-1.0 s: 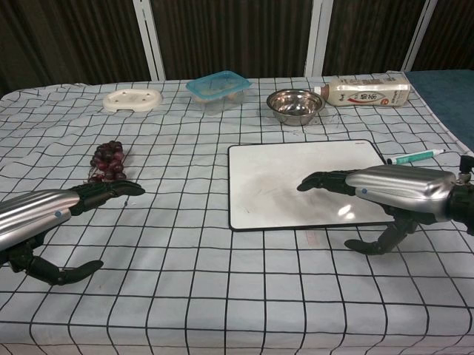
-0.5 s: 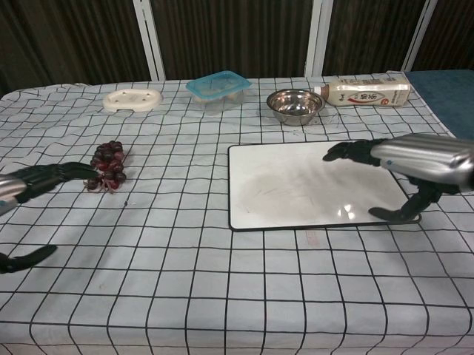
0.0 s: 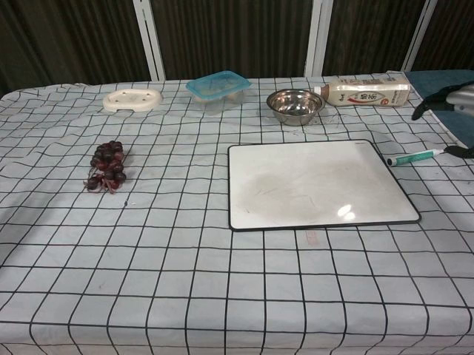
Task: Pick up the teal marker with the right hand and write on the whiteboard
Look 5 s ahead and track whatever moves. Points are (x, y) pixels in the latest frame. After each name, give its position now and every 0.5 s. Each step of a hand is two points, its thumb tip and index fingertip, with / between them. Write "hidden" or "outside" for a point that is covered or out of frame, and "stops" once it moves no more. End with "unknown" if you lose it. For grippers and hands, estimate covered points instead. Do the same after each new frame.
teal marker: (416, 157) (416, 157) (416, 157) (417, 157) (418, 160) (418, 162) (418, 163) (408, 153) (355, 147) (318, 149) (316, 152)
right robot hand: (444, 149)/(413, 118) (441, 153)/(423, 135) (423, 160)/(410, 146) (414, 163)/(406, 153) (411, 166)/(406, 157) (411, 168)/(407, 159) (411, 169)/(407, 160) (401, 158)/(398, 148) (346, 145)/(349, 139) (308, 146)/(313, 140) (306, 149)/(310, 143)

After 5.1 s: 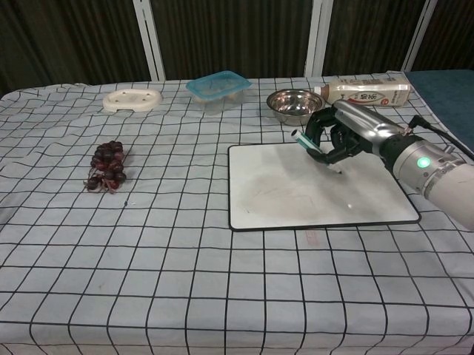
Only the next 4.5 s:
teal marker: (317, 152) (330, 154) (345, 152) (346, 152) (328, 156) (328, 162) (337, 164) (354, 163) (365, 152) (431, 145)
right robot hand: (307, 150)/(311, 144) (320, 152)/(324, 145) (335, 151)/(339, 144) (335, 150)/(340, 144) (319, 155)/(322, 148) (318, 160)/(322, 153) (327, 163)/(331, 155) (344, 163)/(346, 155) (355, 152)/(357, 144) (425, 150)/(423, 139)

